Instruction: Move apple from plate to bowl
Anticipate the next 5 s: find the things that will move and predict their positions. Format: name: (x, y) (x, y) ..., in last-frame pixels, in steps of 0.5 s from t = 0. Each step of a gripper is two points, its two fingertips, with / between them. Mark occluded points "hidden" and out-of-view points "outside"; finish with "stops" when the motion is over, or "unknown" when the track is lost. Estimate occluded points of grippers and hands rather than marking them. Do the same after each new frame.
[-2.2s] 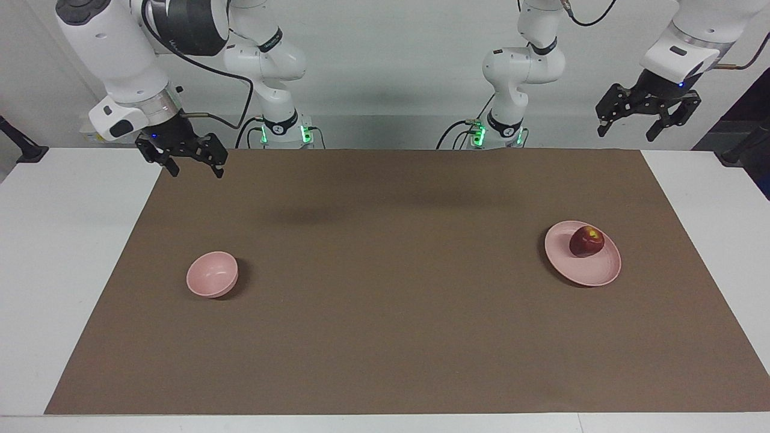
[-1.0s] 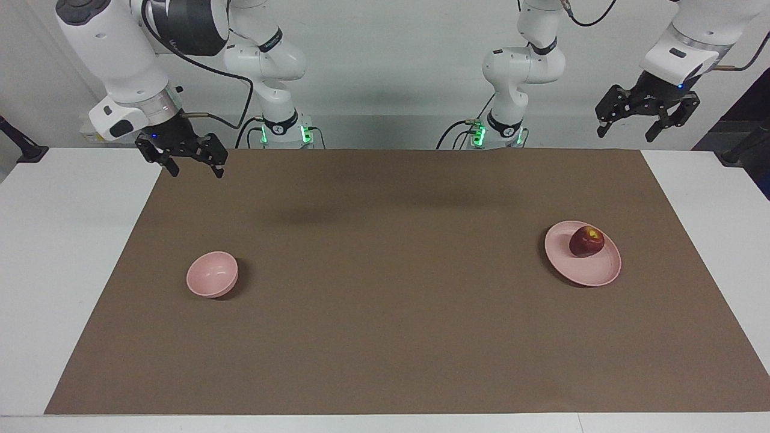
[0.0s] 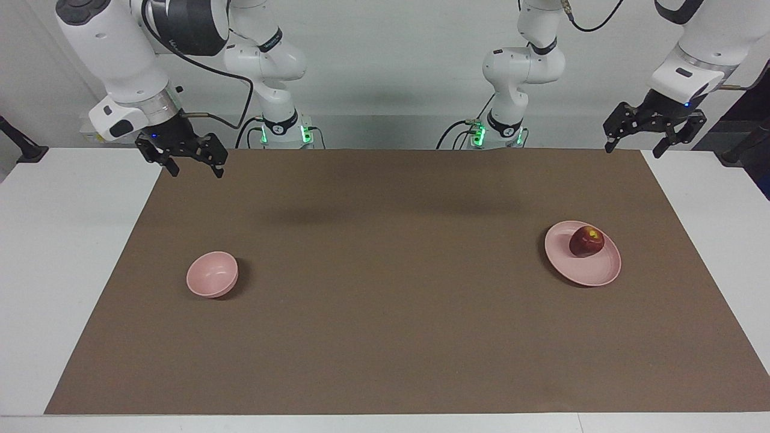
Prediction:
red apple: (586, 242) (586, 242) (586, 242) (586, 242) (586, 242) (587, 242) (589, 240) (575, 232) (523, 224) (484, 216) (459, 210)
robot's left gripper: (610, 150)/(655, 154) (605, 184)/(646, 188) (592, 211)/(629, 216) (585, 231)/(618, 235) (579, 237)/(610, 240) (576, 240)/(604, 242) (580, 241)/(604, 243) (573, 226)/(598, 230) (513, 217)/(533, 226) (482, 208)/(496, 219) (457, 199)/(469, 213)
robot's right gripper: (178, 173)/(219, 174) (178, 173)/(219, 174) (177, 173)/(219, 174) (176, 173)/(218, 175) (206, 185)/(244, 188) (274, 200)/(305, 208) (318, 197)/(342, 211) (343, 199)/(360, 217) (370, 204)/(380, 228) (408, 217)/(412, 245) (439, 213)/(438, 240)

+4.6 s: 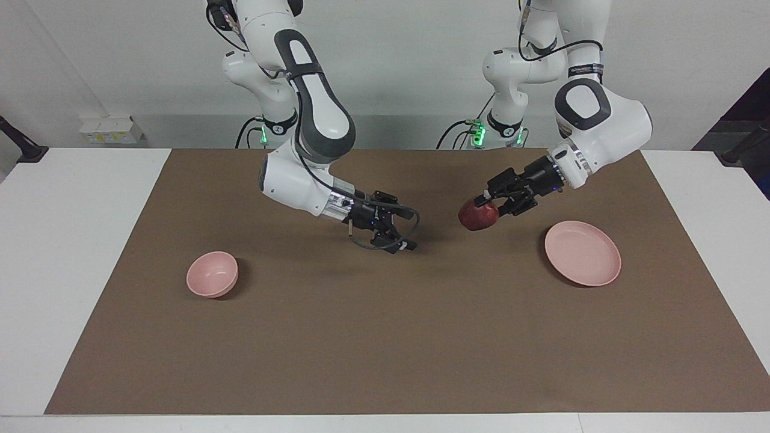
red apple: (478, 214) (456, 210) (448, 214) (442, 218) (440, 216) (439, 216) (430, 216) (362, 213) (297, 216) (237, 228) (203, 242)
robot's left gripper: (477, 205)/(489, 218) (454, 199)/(466, 213) (454, 200)/(465, 214) (438, 211)/(451, 223) (437, 210)/(449, 223) (430, 205)/(446, 220) (444, 204)/(463, 220) (493, 208)/(522, 220) (553, 200)/(591, 208) (594, 146)/(639, 153) (600, 134)/(647, 140)
robot's right gripper: (413, 217)/(416, 245) (438, 214)/(437, 241) (439, 213)/(438, 241) (441, 210)/(441, 237) (444, 211)/(444, 232) (444, 211)/(444, 232) (434, 211)/(435, 232) (361, 207)/(368, 226) (291, 215)/(305, 231) (228, 226)/(248, 237) (190, 243)/(214, 250)

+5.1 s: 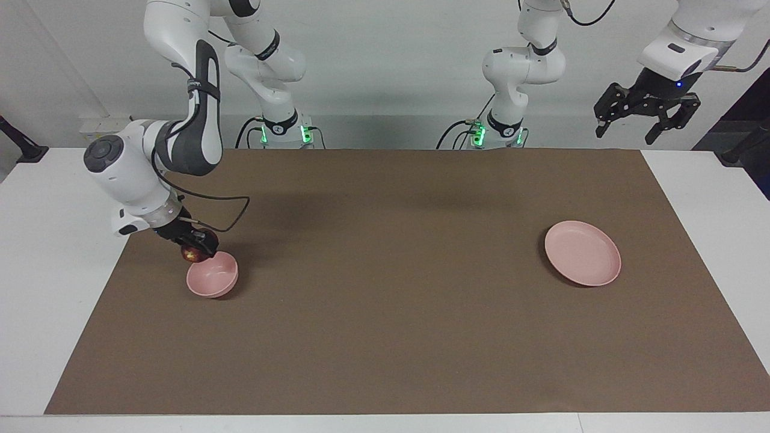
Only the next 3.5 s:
red apple: (199, 245) (207, 271) stops
robot's right gripper: (189, 249)/(213, 256) (198, 273)/(223, 279) (185, 265)/(217, 271) (171, 245)/(208, 249) (157, 187)/(196, 190) (162, 164)/(202, 166) (160, 162)/(200, 164) (154, 155)/(198, 157)

